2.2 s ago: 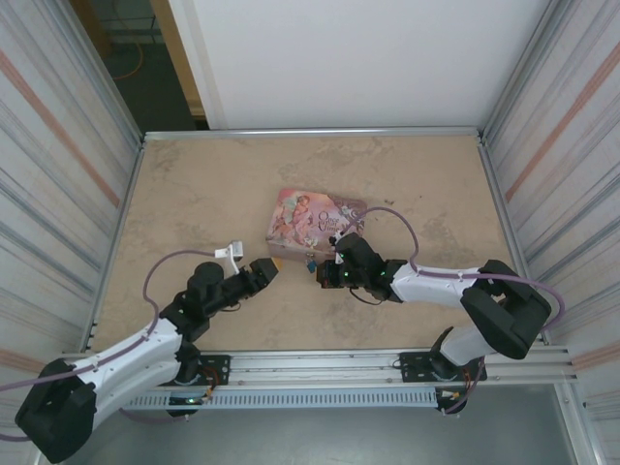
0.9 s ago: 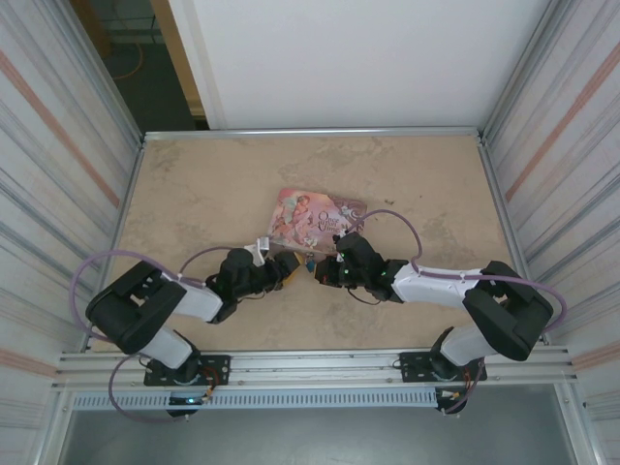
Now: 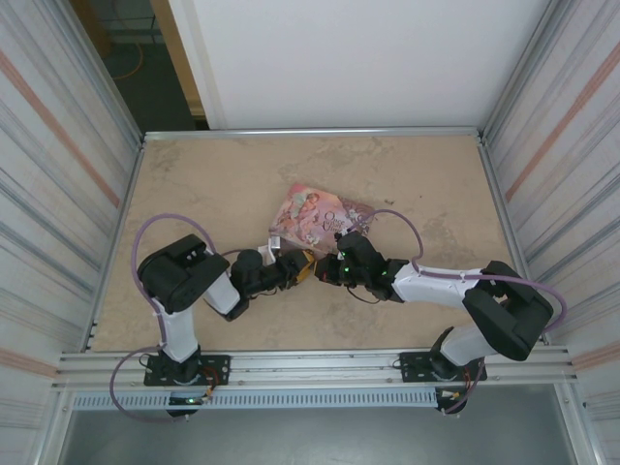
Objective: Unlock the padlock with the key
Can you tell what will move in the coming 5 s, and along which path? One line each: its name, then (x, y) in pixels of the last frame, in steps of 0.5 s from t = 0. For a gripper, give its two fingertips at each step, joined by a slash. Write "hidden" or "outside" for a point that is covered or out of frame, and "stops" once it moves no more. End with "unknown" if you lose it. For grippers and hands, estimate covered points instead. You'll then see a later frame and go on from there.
pink illustrated tin box: (322, 223) (323, 224) (319, 229) (316, 234) (314, 237) (313, 239) (313, 239) (313, 239) (313, 239) stops
small blue padlock: (314, 264) (316, 264) (309, 268) (301, 271) hidden hidden hidden hidden hidden hidden hidden
robot's left gripper: (312, 266)/(314, 260) (314, 264)/(315, 261) (310, 265)/(311, 263) (300, 268)/(301, 266) (292, 275)/(294, 273) stops
robot's right gripper: (315, 269)/(315, 269) (317, 269)/(319, 270) (325, 260)/(334, 260) (326, 261)/(344, 248) (313, 292)/(322, 267) (304, 294)/(308, 276) (300, 290)/(303, 279) (297, 283)/(298, 279) (297, 279)/(297, 279) (297, 275)/(297, 275) (301, 274)/(301, 274)

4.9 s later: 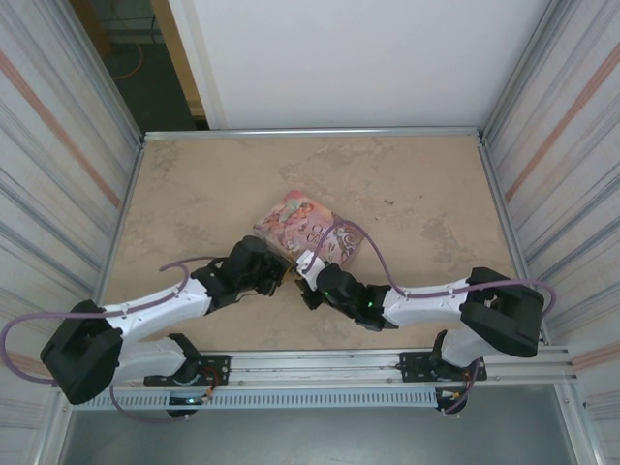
small blue padlock: hidden (305, 280) (313, 283) (313, 280) (315, 284) (317, 286) (317, 286) (319, 281) (322, 275) hidden hidden
robot's left gripper: (291, 269)/(292, 267) (303, 283)/(304, 282) (308, 292)/(313, 283) (287, 288)/(300, 274) (249, 256)/(275, 245) (221, 246)/(250, 236) (247, 250)/(272, 242) (255, 257)/(279, 250) (254, 262)/(278, 255) stops
robot's right gripper: (298, 272)/(298, 272) (315, 284)/(315, 284) (322, 286)/(322, 286) (324, 285)/(324, 285) (331, 290)/(331, 290) (335, 288)/(345, 284) (333, 281)/(349, 276) (332, 270)/(349, 266) (333, 254)/(350, 249) (323, 276)/(339, 269) (316, 281)/(330, 275)

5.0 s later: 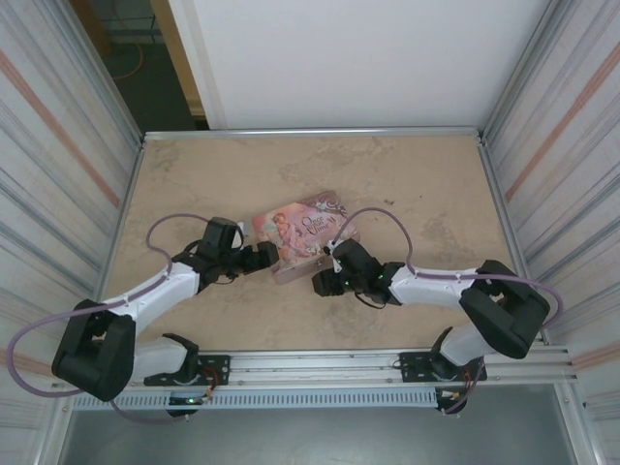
robot's right gripper: (316, 281)/(330, 275) (313, 280)/(325, 276) (314, 279)/(323, 276) (322, 278)/(334, 275) (318, 270)/(328, 268) (314, 270)/(323, 268) (313, 269)/(319, 267) (314, 273)/(321, 271) (317, 271)/(318, 271) (322, 270)/(322, 270) (326, 269)/(327, 269)

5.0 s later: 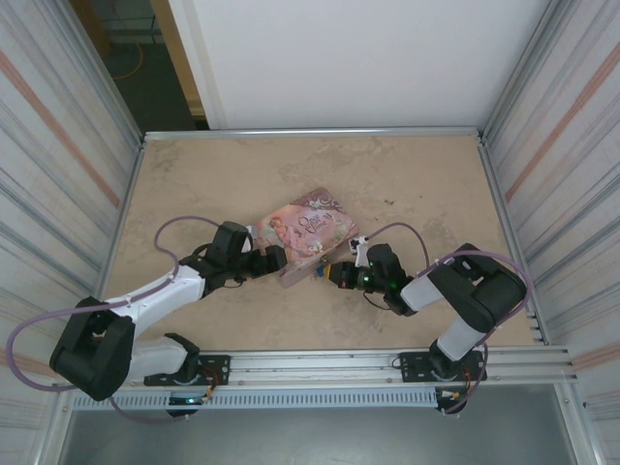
small blue padlock: (321, 270) (323, 269) (325, 268) (326, 263) (329, 259) (343, 260) (348, 281) (349, 302) (338, 310) (331, 311) (332, 310)
small silver key: (316, 277) (318, 277) (320, 277) (322, 271) (325, 266) (338, 266) (343, 289) (345, 311) (333, 319) stops
robot's left gripper: (260, 268)/(284, 260) (260, 268)/(285, 260) (261, 268)/(286, 260) (263, 268)/(287, 261) (263, 268)/(287, 261) (256, 267)/(282, 260) (237, 252)/(262, 245) (215, 248)/(244, 240) stops
robot's right gripper: (326, 269)/(327, 269) (329, 268)/(329, 268) (330, 266)/(330, 266) (331, 264)/(331, 264) (335, 258)/(335, 258) (349, 258)/(349, 258) (353, 279)/(354, 279) (354, 300)/(354, 300) (343, 306)/(343, 306) (335, 306)/(335, 306) (335, 305)/(337, 305)

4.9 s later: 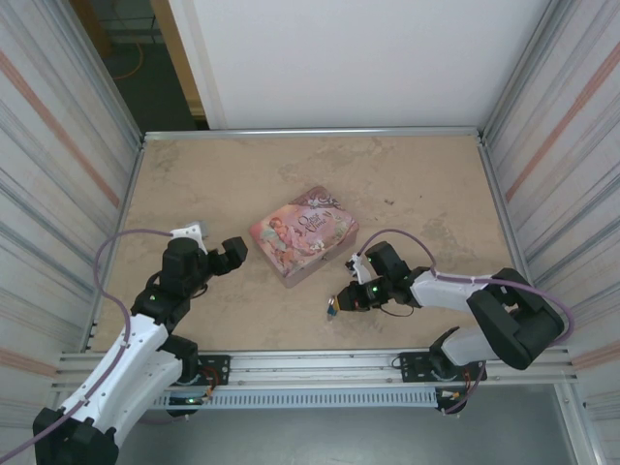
robot's left gripper: (213, 251)/(241, 242) (212, 250)/(240, 242) (204, 251)/(233, 241) (191, 254)/(220, 242) (168, 248)/(203, 237) (168, 241)/(204, 235) (173, 232)/(208, 229) (181, 222)/(215, 222) (187, 220)/(219, 221) (187, 216)/(219, 217) (191, 216)/(223, 218)
robot's right gripper: (335, 305)/(336, 305) (338, 296)/(344, 296) (356, 267)/(376, 266) (400, 237)/(432, 243) (430, 228)/(463, 237) (422, 221)/(454, 227) (414, 209)/(446, 213) stops

